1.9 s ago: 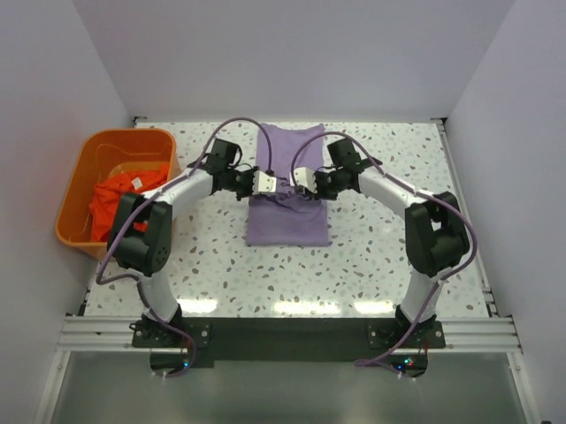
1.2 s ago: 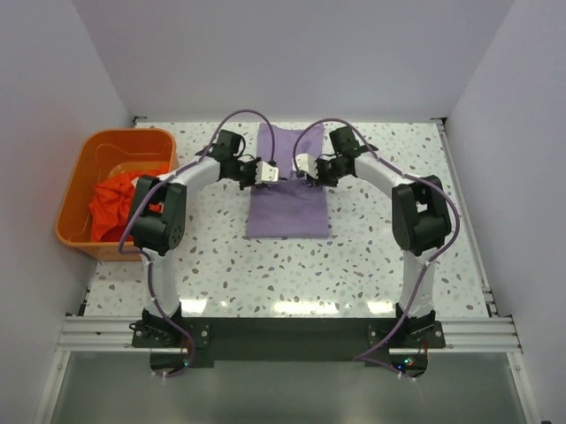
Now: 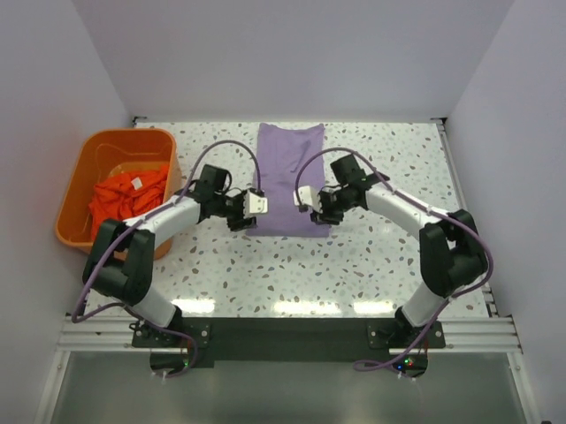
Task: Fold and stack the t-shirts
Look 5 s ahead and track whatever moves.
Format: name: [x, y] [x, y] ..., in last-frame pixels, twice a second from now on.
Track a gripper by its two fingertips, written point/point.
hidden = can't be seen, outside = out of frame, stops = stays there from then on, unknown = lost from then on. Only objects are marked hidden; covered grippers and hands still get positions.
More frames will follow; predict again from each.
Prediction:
purple t-shirt: [288, 181] [288, 181] [288, 179] [289, 181] [289, 193] [295, 234] [294, 230] [293, 222] [293, 216] [296, 211] [300, 210]
robot's left gripper: [257, 210]/[257, 226] [257, 229]/[257, 243] [257, 234]/[257, 234] [256, 196]/[256, 196] [254, 228]/[254, 228] [257, 230]/[257, 230] [261, 196]/[261, 196] [264, 176]/[264, 176] [268, 174]/[268, 174] [273, 172]/[273, 172] [258, 166]/[266, 178]
robot's right gripper: [317, 223]/[315, 214] [320, 241]/[319, 232] [320, 233]/[320, 232] [318, 200]/[318, 200] [326, 226]/[326, 226] [337, 238]/[336, 238] [335, 213]/[335, 213] [331, 193]/[331, 192] [332, 191]/[332, 190] [333, 186]/[333, 186] [328, 178]/[339, 161]

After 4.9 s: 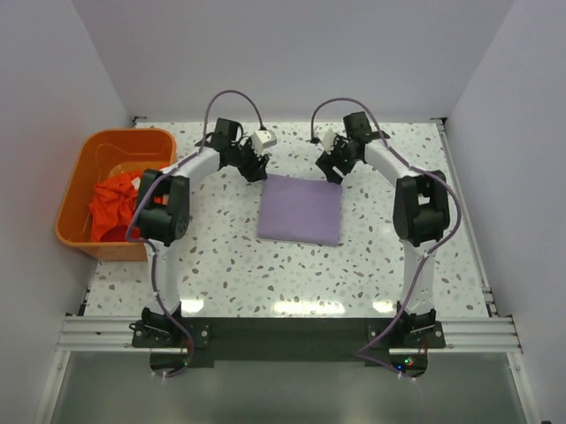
purple t-shirt: [300, 210] [300, 210] [300, 210] [300, 210] [300, 210] [300, 210] [300, 207] [300, 207] [300, 207] [282, 191] [280, 189]
robot's left gripper: [261, 167]/[267, 177] [275, 194]/[284, 203] [279, 233]/[287, 231] [271, 231]/[279, 228] [285, 171]/[291, 171] [278, 184]/[283, 182] [261, 156]/[273, 158] [216, 128]/[243, 135] [213, 160]/[240, 166] [210, 161]/[236, 167] [209, 161]/[236, 167]
robot's right gripper: [329, 180]/[339, 163] [302, 197]/[315, 188] [301, 234]/[312, 237] [321, 235]/[331, 239] [316, 174]/[324, 175] [323, 181]/[327, 182] [330, 161]/[343, 161] [279, 201]/[303, 186] [287, 219]/[310, 204] [270, 203]/[292, 189] [267, 177]/[291, 163]

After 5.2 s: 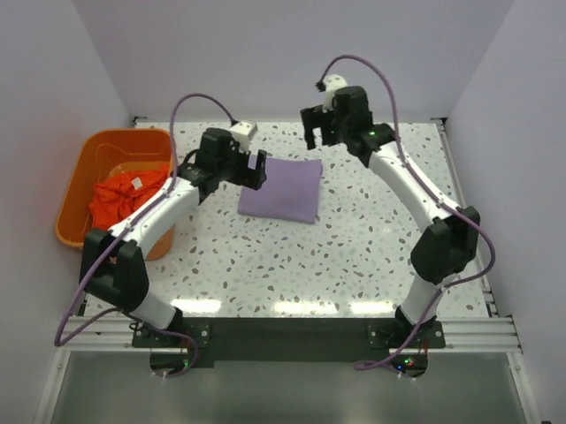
purple t-shirt: [280, 189] [280, 188] [251, 171] [223, 151] [214, 144] [209, 142] [204, 140] [202, 139] [200, 138] [196, 137] [187, 136]
robot's left gripper: [237, 168]/[264, 177] [266, 192]/[292, 201] [234, 177]/[259, 180] [207, 153]/[231, 158] [195, 146]/[219, 151] [186, 146]/[210, 149] [191, 140]/[217, 145] [245, 141]/[251, 143] [236, 148]/[242, 149] [227, 145]/[236, 146] [211, 143]/[221, 144]
robot's right gripper: [305, 138]/[334, 128] [336, 171]/[365, 164] [351, 167]/[380, 162] stops

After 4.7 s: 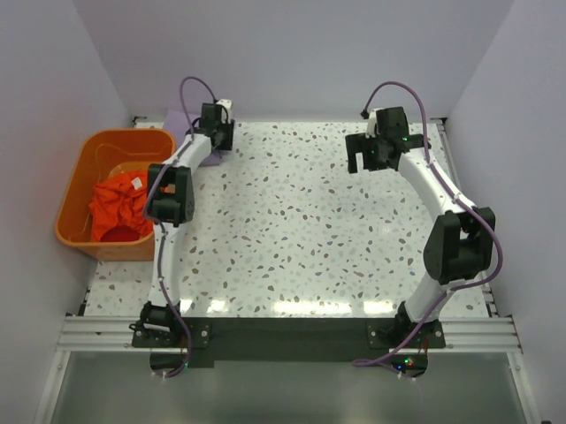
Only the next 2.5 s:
purple t-shirt: [192, 137] [182, 136] [177, 137] stops
robot's left gripper: [219, 144]/[229, 145] [207, 142]/[218, 143] [204, 141]/[216, 142] [216, 125]/[232, 130] [216, 122]/[240, 133] [203, 179]/[228, 193]
robot's right gripper: [350, 169]/[378, 165] [350, 170]/[378, 166] [350, 171]/[378, 167] [349, 170]/[377, 166] [346, 174]/[373, 167] [352, 214]/[378, 203]

